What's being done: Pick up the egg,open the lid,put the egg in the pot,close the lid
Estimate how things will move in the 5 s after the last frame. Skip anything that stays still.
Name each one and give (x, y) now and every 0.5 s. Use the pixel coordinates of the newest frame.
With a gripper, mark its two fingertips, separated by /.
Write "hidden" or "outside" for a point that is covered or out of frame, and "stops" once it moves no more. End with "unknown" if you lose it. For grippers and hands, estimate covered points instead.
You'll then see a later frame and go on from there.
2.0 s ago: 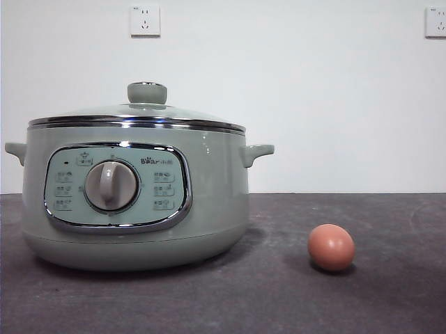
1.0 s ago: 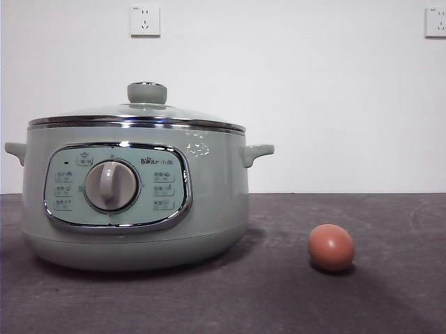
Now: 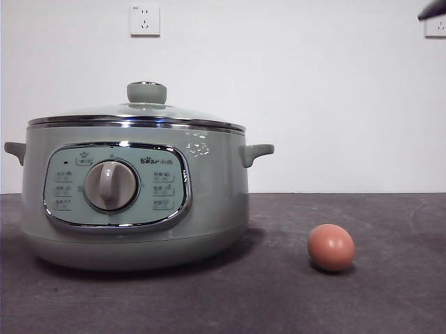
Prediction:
brown egg: (331, 248) (331, 248) (331, 248) (331, 248) (337, 207) (362, 111) (380, 97) (377, 92) (272, 20) (169, 62) hidden
glass pot lid with knob: (138, 112) (138, 112) (138, 112) (138, 112) (138, 112) (138, 112) (138, 112) (134, 104) hidden hidden hidden
left gripper: outside outside outside outside outside (107, 33)/(146, 13) (126, 81)/(161, 73) (131, 90)/(163, 88) outside outside outside
right gripper: (366, 0)/(419, 18) (360, 27)/(422, 71) (292, 179)/(363, 190) (299, 247)/(358, 249) (309, 220)/(358, 219) (332, 123)/(377, 131) (348, 110)/(395, 117) (346, 106)/(391, 113) (244, 19)/(280, 41) (145, 68)/(179, 84) (124, 186)/(160, 193)

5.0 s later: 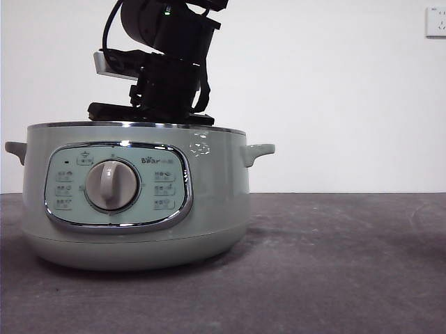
glass pot lid with knob: hidden hidden hidden (94, 35) (131, 98) (137, 112) stops
left gripper: outside outside outside outside (128, 80)/(163, 79) (135, 99)/(170, 97) (138, 83)/(180, 77) outside outside (0, 27)/(35, 26) (0, 63)/(31, 58)
right gripper: (124, 186)/(160, 193) (116, 197)/(164, 206) (118, 164)/(169, 177) outside outside outside outside outside outside (355, 0)/(382, 5) (355, 0)/(381, 10)

